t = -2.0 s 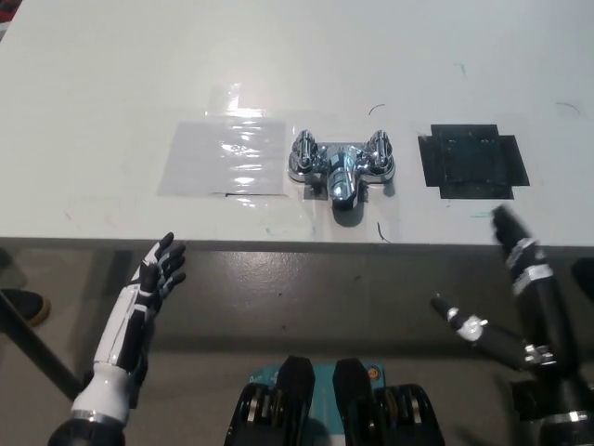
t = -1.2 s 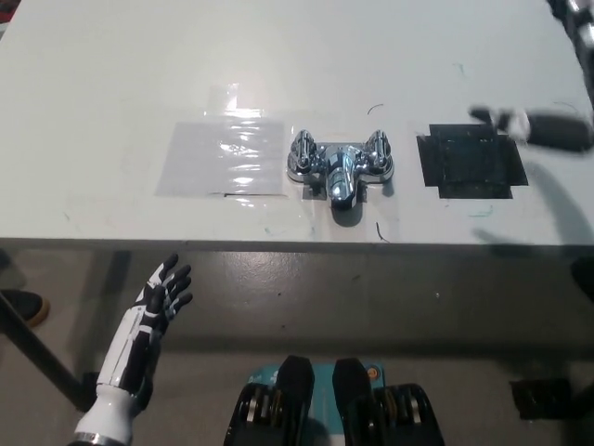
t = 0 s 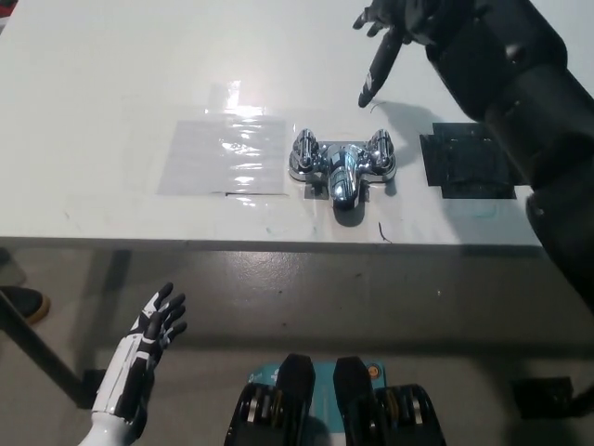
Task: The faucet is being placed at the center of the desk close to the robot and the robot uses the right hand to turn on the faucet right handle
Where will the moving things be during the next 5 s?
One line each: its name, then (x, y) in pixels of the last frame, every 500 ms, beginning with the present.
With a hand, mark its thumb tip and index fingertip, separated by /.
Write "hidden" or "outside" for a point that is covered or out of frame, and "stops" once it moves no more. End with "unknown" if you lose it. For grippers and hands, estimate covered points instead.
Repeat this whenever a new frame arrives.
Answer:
chrome faucet lever handle: (381, 149) (381, 149) (381, 149) (381, 149) (381, 149) (381, 149) (383, 149) (385, 149) (386, 149) (389, 147) (396, 140)
left hand: (156, 314)/(170, 284) (155, 312)/(169, 282) (154, 311)/(168, 281) (154, 309)/(168, 279) (154, 306)/(168, 275) (156, 301)/(169, 270) (153, 297)/(168, 266) (152, 292)/(167, 261) (151, 287)/(166, 256) (151, 282)/(166, 250) (151, 282)/(166, 249)
right hand: (362, 104)/(355, 27) (359, 128)/(351, 57) (369, 148)/(363, 79) (373, 153)/(374, 85) (372, 153)/(377, 86) (372, 151)/(375, 88) (373, 152)/(383, 98) (378, 154)/(389, 109) (384, 153)/(393, 111) (389, 152)/(397, 109) (395, 146)/(406, 97)

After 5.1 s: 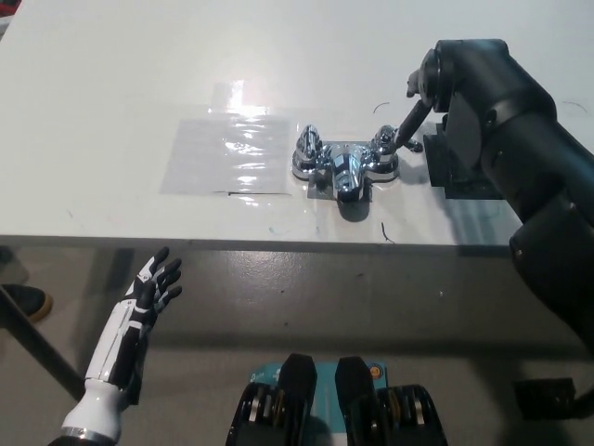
chrome faucet lever handle: (398, 138) (404, 132) (405, 128) stops
left hand: (150, 282)/(166, 249) (150, 279)/(167, 245) (149, 275)/(167, 241) (145, 273)/(168, 240) (147, 272)/(170, 238) (151, 274)/(172, 242) (152, 277)/(174, 248) (154, 277)/(175, 251) (159, 258)/(177, 231) (161, 250)/(178, 221) (167, 271)/(177, 243)
right hand: (396, 145)/(408, 95) (401, 140)/(419, 86) (408, 134)/(429, 78) (413, 127)/(433, 68) (419, 118)/(433, 64) outside (478, 33)/(552, 0) (474, 198)/(525, 121) (487, 312)/(530, 190) (448, 355)/(491, 246) (431, 381)/(473, 286)

